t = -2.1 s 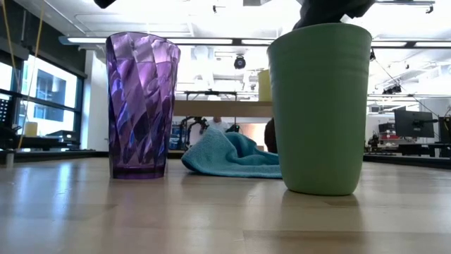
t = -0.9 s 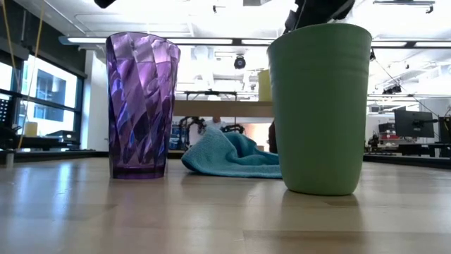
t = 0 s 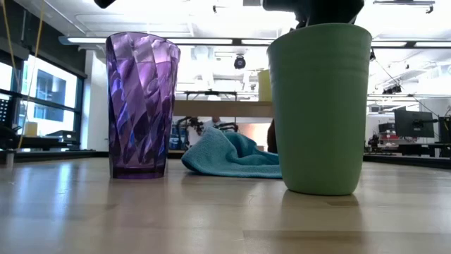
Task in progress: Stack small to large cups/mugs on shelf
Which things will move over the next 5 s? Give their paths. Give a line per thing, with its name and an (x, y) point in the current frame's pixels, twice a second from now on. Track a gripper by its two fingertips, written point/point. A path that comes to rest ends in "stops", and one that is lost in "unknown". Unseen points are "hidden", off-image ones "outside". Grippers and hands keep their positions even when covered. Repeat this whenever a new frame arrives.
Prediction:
green plastic cup: (320, 107) (320, 107) (323, 107) (328, 105) (327, 99) (316, 78) (298, 42) (284, 19) (280, 22) (277, 29) (262, 37)
robot's right gripper: (307, 66)/(301, 77) (306, 70)/(300, 81) (304, 74)/(302, 77) (306, 80)/(306, 81) (307, 81)/(307, 81) (300, 56)/(300, 56) (287, 27)/(287, 27) (281, 8)/(281, 8) (278, 14)/(278, 14) (276, 21)/(276, 21) (266, 22)/(266, 22)

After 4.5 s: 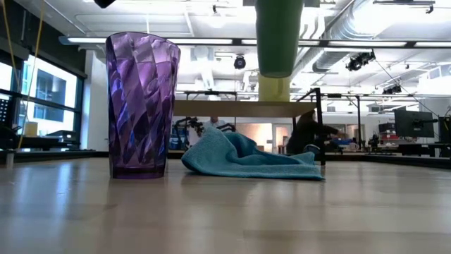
green plastic cup: (278, 28) (263, 37) (249, 46) (238, 54) (234, 61) (230, 68) (230, 73) (231, 77) stops
robot's right gripper: (277, 21)/(277, 21) (267, 22)/(267, 22) (255, 33)/(255, 33) (235, 33)/(235, 33) (241, 51)/(241, 51) (236, 54)/(236, 54) (239, 58)/(239, 58) (240, 61)/(240, 61) (240, 67)/(240, 67) stops

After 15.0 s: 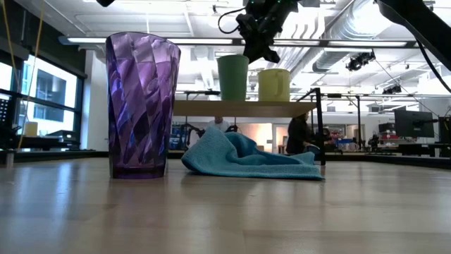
robot's right gripper: (242, 64)/(243, 65) (241, 63)/(243, 66) (241, 63)/(244, 67) (242, 64)/(245, 68) (242, 63)/(245, 66) (245, 50)/(248, 54) (252, 30)/(254, 34) outside/(258, 3) outside outside outside

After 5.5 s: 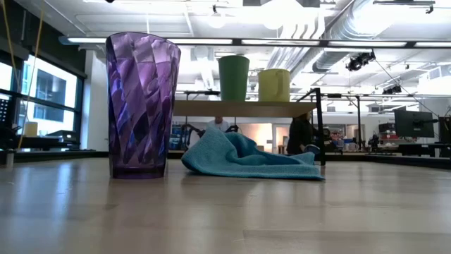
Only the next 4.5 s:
robot's left gripper: outside outside outside outside outside outside (128, 27)/(128, 27) (133, 35)/(133, 35) (146, 39)/(146, 33) (147, 49)/(146, 35)
robot's right gripper: outside outside outside outside outside (336, 29)/(333, 33) stops

